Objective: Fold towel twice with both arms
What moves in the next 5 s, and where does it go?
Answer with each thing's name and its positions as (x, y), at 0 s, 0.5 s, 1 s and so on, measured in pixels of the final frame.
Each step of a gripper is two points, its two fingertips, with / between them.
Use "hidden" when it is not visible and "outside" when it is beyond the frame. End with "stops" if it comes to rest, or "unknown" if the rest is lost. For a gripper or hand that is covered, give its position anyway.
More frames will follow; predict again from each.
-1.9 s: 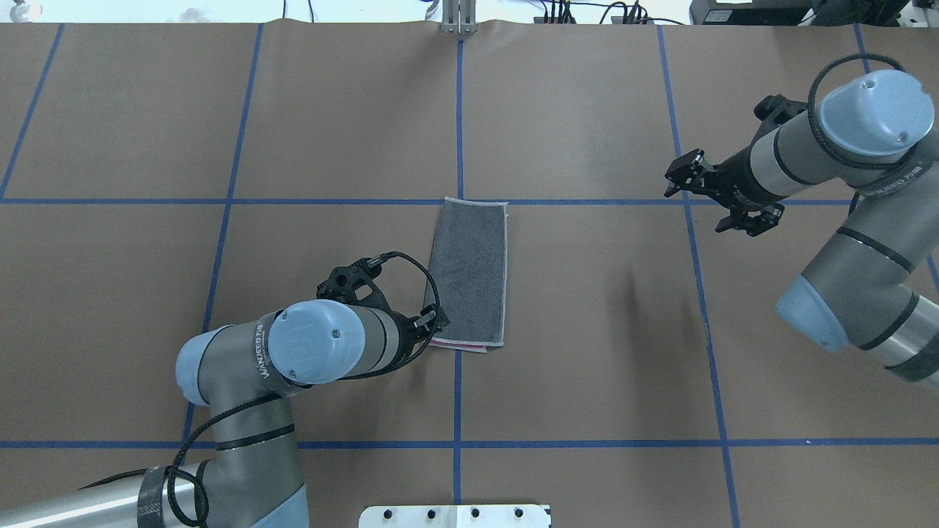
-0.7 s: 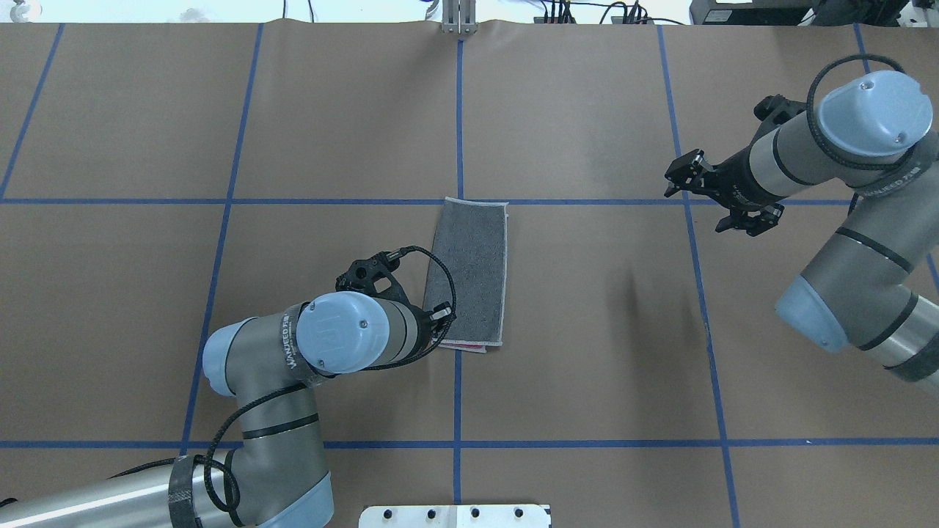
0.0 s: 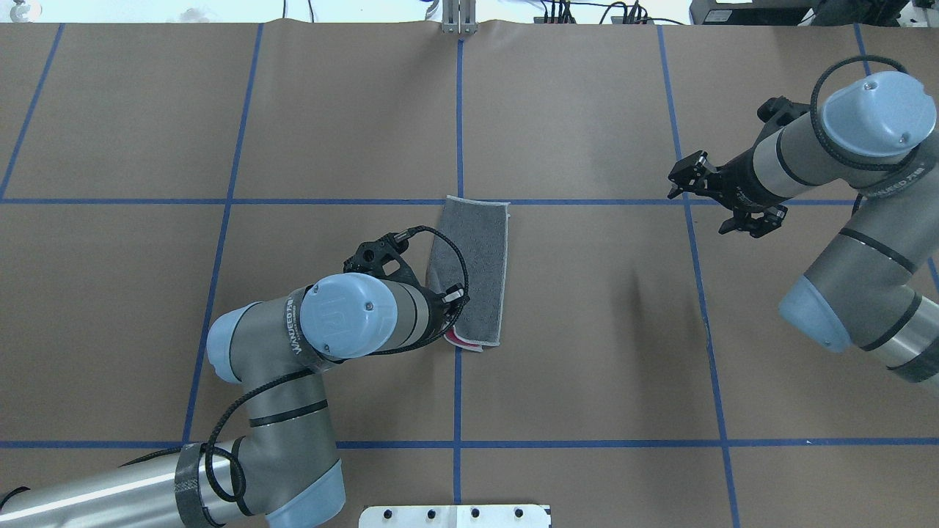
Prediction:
grey and pink towel: (471, 271) (472, 247) (472, 231) (471, 217) (470, 213) stops
robot's left gripper: (448, 306)/(449, 305) (467, 255)/(468, 255) (468, 208)/(469, 207) (466, 183)/(467, 182) (471, 178)/(471, 177) (465, 171)/(468, 168) (445, 158)/(476, 133) (445, 150)/(488, 114) (387, 177)/(430, 140) (350, 193)/(395, 158) (340, 201)/(385, 167)
robot's right gripper: (674, 197)/(721, 229) (678, 200)/(725, 232) (679, 201)/(726, 232) (679, 201)/(726, 232) (680, 201)/(727, 232) (679, 201)/(726, 232) (677, 200)/(724, 232) (642, 207)/(688, 239) (571, 221)/(617, 253) (529, 222)/(573, 254) (508, 207)/(551, 240)

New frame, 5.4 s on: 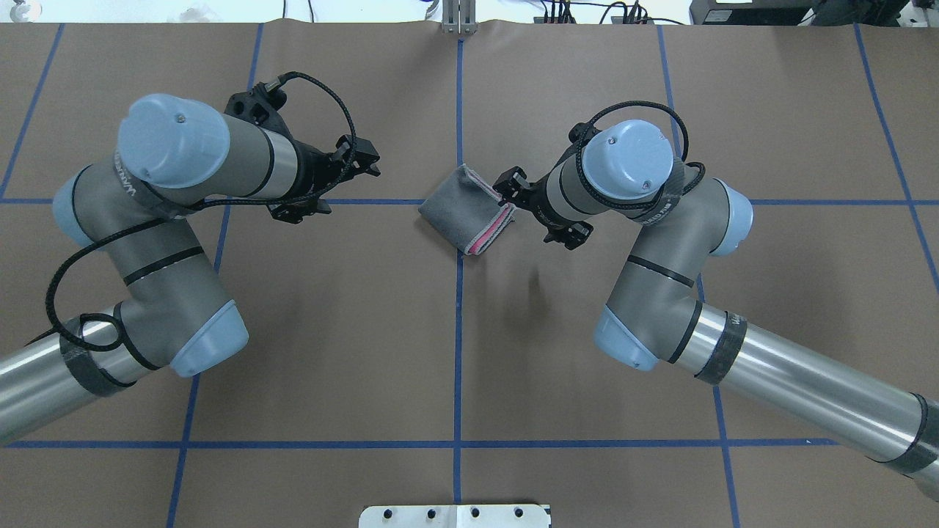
robot's left gripper: (324, 211)/(369, 176) (319, 218)/(364, 183) (322, 220)/(367, 185) (322, 221)/(367, 187) (322, 223)/(367, 188) (331, 230)/(377, 197) (357, 236)/(402, 204) (403, 218)/(448, 187) (438, 208)/(481, 178) stops
robot's right gripper: (505, 202)/(546, 235) (502, 197)/(542, 231) (498, 199)/(538, 233) (497, 199)/(537, 233) (495, 199)/(535, 233) (502, 193)/(541, 228) (517, 194)/(554, 228) (552, 164)/(588, 198) (587, 154)/(624, 187) stops

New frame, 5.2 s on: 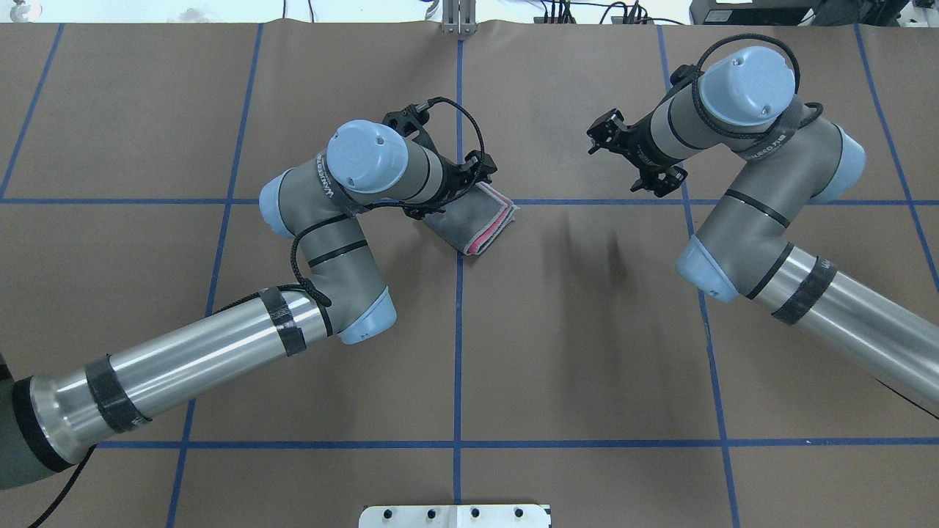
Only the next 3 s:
robot's left gripper: (445, 206)/(487, 180) (405, 180)/(450, 149) (211, 188)/(267, 173) (2, 205)/(65, 218) outside outside outside
robot's right gripper: (595, 152)/(633, 185) (631, 133)/(671, 169) (723, 124)/(769, 152) (851, 143)/(904, 150) outside outside outside

